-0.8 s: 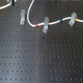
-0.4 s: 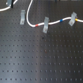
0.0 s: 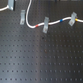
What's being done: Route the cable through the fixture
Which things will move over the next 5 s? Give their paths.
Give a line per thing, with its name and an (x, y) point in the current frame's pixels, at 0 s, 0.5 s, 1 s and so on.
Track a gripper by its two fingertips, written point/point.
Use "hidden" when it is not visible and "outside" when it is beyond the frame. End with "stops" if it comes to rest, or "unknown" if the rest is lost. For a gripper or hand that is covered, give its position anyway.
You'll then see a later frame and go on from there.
white cable with colored bands: (37, 26) (37, 28) (37, 29) (37, 29) (37, 29) (37, 28) (37, 27) (38, 25) (39, 25) (39, 25) (39, 24)
robot gripper: outside (29, 4)/(28, 3) (27, 7)/(26, 6) (24, 10)/(24, 8) (22, 13)/(21, 11) (21, 12)/(20, 10) (19, 12)/(18, 10) (17, 16)/(16, 14) (18, 21)/(17, 19) (18, 23)/(17, 21) (18, 24)/(17, 22)

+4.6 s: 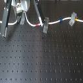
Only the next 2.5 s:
robot gripper: (18, 23)/(17, 21) (18, 24)/(17, 23) (18, 26)/(17, 24) (18, 27)/(17, 25) (17, 23)/(15, 21) (15, 17)/(13, 16)

